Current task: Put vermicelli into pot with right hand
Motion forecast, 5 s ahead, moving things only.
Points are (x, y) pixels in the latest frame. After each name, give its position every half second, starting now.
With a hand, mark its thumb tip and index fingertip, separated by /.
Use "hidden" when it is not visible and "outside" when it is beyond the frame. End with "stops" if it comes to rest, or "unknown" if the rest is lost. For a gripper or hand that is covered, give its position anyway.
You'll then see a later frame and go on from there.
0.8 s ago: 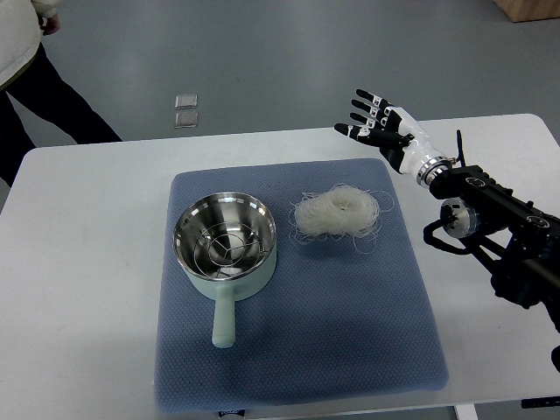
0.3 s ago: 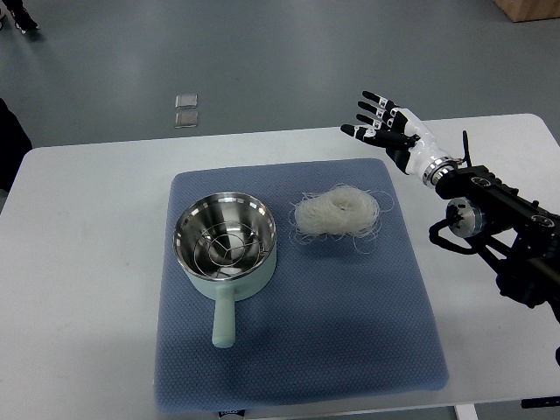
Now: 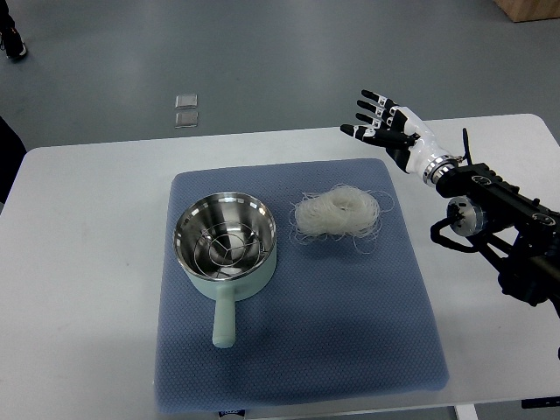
white vermicelli bundle: (337, 213) (337, 213) (337, 213) (337, 213) (337, 213) (337, 213) (328, 183) (268, 167) (204, 223) (209, 236) (211, 241)
black and white robot hand: (341, 128)/(362, 92) (340, 129)/(359, 90) (334, 175)/(329, 115) (336, 197)/(321, 143) (338, 219)/(313, 170) (339, 240)/(305, 197) (318, 198)/(305, 158) (256, 184)/(245, 134) (202, 231)/(180, 178) (240, 195)/(210, 133) (310, 127)/(310, 70)

